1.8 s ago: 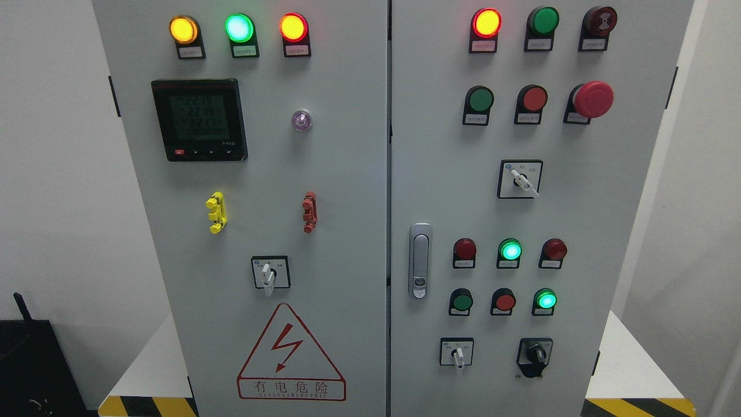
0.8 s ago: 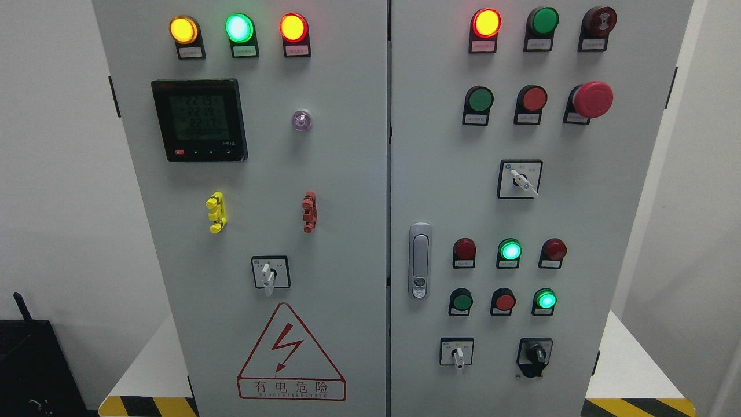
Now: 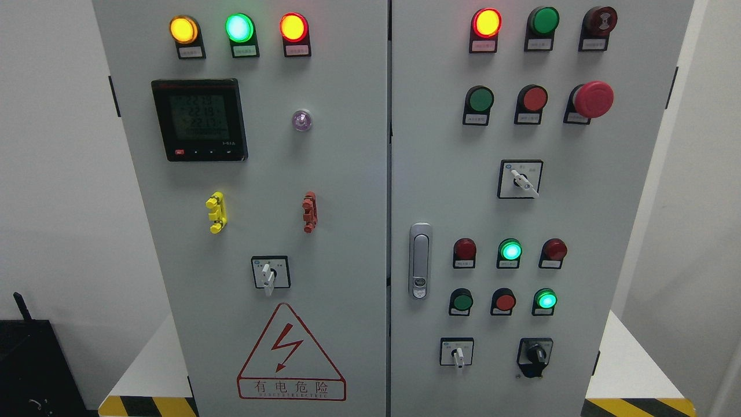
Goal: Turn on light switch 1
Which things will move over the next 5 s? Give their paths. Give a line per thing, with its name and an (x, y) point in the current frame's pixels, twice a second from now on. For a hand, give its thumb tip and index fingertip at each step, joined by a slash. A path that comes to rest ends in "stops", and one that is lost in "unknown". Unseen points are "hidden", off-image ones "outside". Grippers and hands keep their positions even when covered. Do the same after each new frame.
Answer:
gray robot hand: outside outside outside outside outside outside (247, 376)/(232, 364) (257, 357)/(240, 348) (268, 342)/(248, 336) (274, 325)/(254, 320) (278, 313)/(258, 310)

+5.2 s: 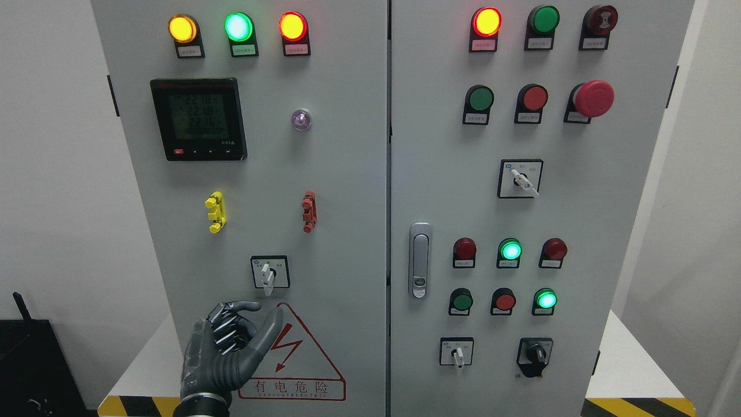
gray robot hand: (279, 309)/(259, 307) (279, 306)/(259, 303) (276, 300)/(257, 299) (274, 294)/(257, 294) (274, 289)/(258, 290) (276, 287)/(260, 288) (282, 284)/(263, 287) (282, 281)/(263, 287) (282, 277)/(264, 286) stops

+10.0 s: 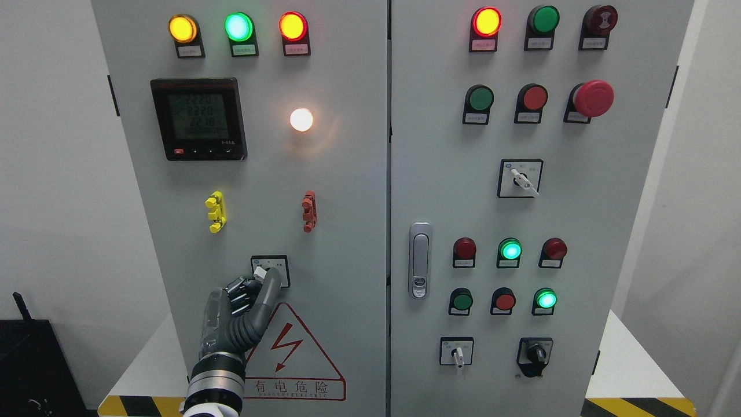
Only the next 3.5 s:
gray robot hand: (273, 269)/(262, 283) (275, 268)/(262, 283) (276, 271)/(262, 287) (270, 289)/(258, 302) (259, 315)/(249, 326) outside outside outside

